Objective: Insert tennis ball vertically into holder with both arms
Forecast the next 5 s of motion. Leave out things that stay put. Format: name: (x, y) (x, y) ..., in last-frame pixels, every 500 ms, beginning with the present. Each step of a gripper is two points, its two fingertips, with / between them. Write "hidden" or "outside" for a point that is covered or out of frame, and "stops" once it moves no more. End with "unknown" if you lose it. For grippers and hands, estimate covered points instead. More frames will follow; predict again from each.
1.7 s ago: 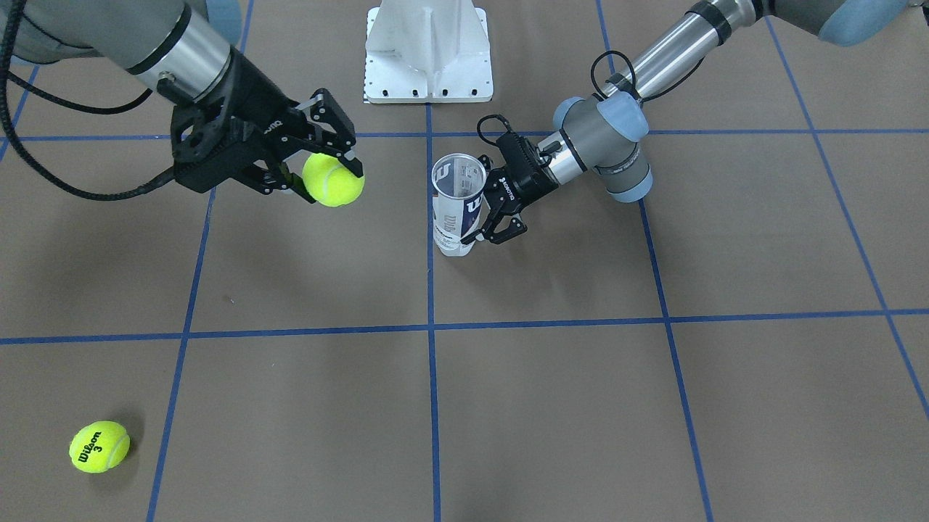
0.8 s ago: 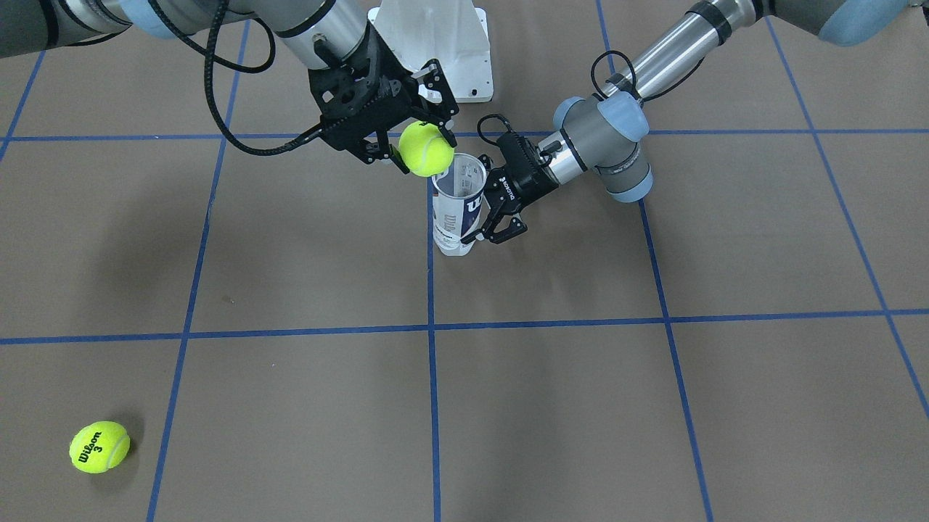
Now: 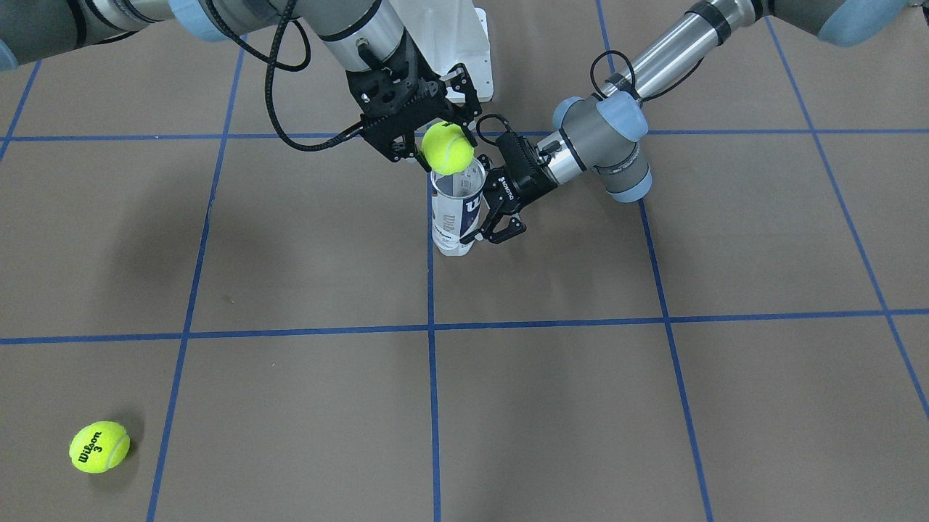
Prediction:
yellow tennis ball: (449, 148) (450, 175) (451, 201) (453, 228) (453, 235) stops
robot's right gripper: (473, 146)/(432, 168) (478, 150)/(438, 172) (479, 152)/(438, 174) (484, 152)/(433, 177) (488, 148)/(429, 176) (487, 147)/(429, 176) (480, 151)/(421, 179) (398, 211)/(333, 230) (246, 321)/(174, 331) (122, 416)/(44, 429) (113, 440)/(38, 454)

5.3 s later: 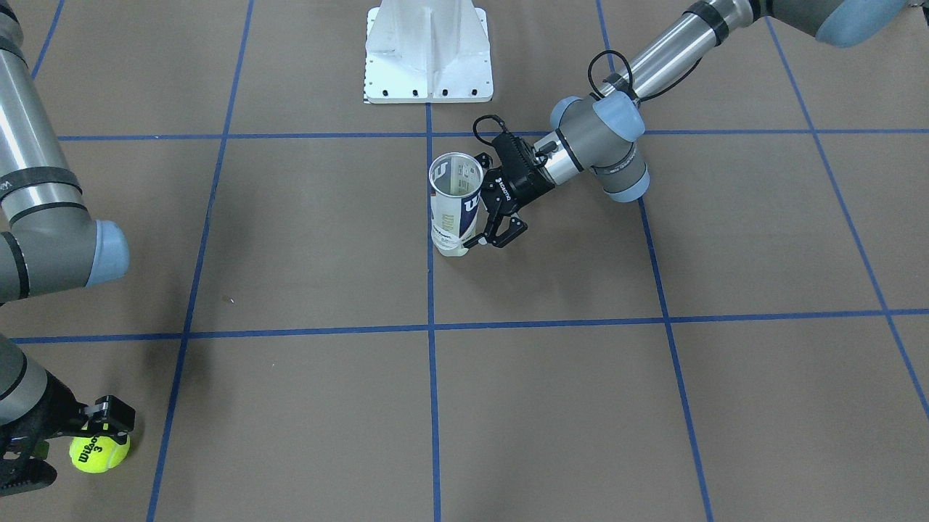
yellow Wilson tennis ball: (99, 447) (99, 447) (98, 450) (96, 455) (95, 460) (122, 455) (250, 344) (359, 259) (435, 212) (446, 195) (454, 178)
robot's right gripper: (121, 440)/(48, 454) (124, 438)/(52, 452) (127, 439)/(56, 452) (127, 440)/(59, 452) (121, 450)/(70, 459) (132, 460)/(78, 472) (272, 331)/(220, 341) (410, 237)/(361, 247) (459, 204)/(413, 217) (486, 178)/(441, 191) (481, 164)/(437, 175)

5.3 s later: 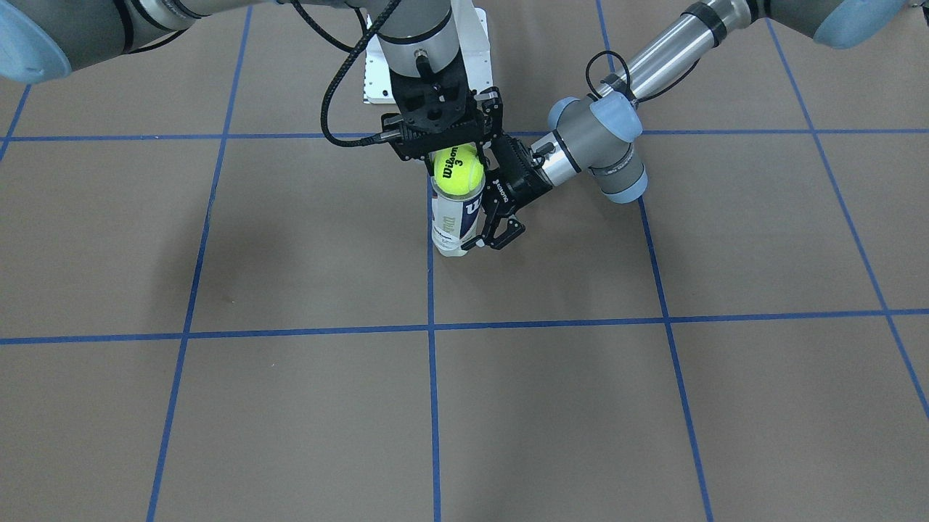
yellow Wilson tennis ball: (459, 170) (459, 170) (459, 183) (460, 198) (460, 212) stops
robot's left gripper: (461, 247)/(440, 203) (461, 246)/(440, 203) (461, 246)/(440, 203) (462, 248)/(441, 205) (467, 250)/(445, 207) (469, 249)/(448, 206) (467, 244)/(445, 200) (466, 242)/(445, 198) (476, 235)/(455, 191) (507, 220)/(486, 176) (557, 223)/(529, 180)
robot's right gripper: (480, 161)/(436, 172) (481, 161)/(436, 172) (489, 146)/(426, 163) (489, 140)/(426, 158) (485, 134)/(422, 153) (482, 135)/(419, 154) (476, 134)/(413, 153) (473, 136)/(411, 154) (472, 136)/(410, 155) (458, 136)/(394, 155) (413, 145)/(348, 162)

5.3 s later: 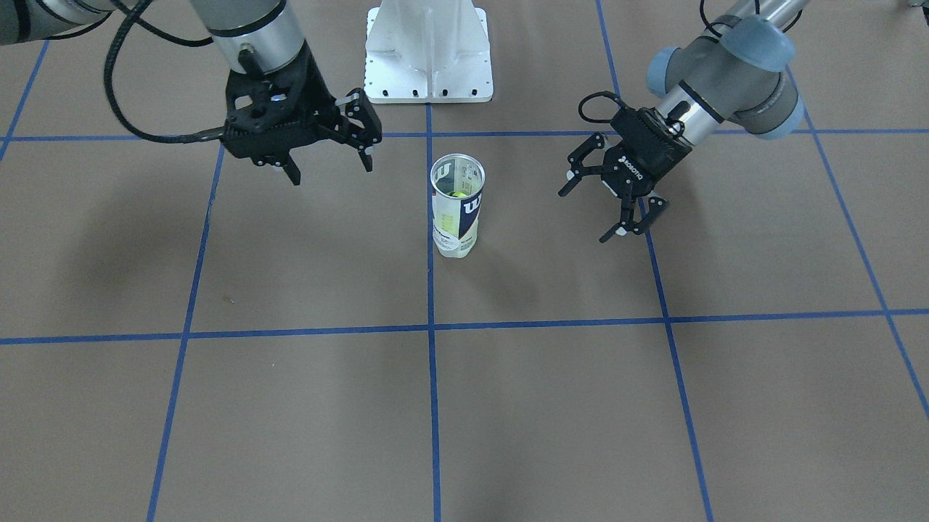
robot's left gripper: (600, 240)/(563, 198) (705, 283)/(650, 252) (794, 297)/(728, 277) (906, 279)/(837, 268) outside/(914, 243) outside outside outside stops
robot's right gripper: (364, 170)/(299, 183) (229, 218)/(159, 227) (122, 244)/(47, 253) (42, 251)/outside outside outside outside outside outside outside outside

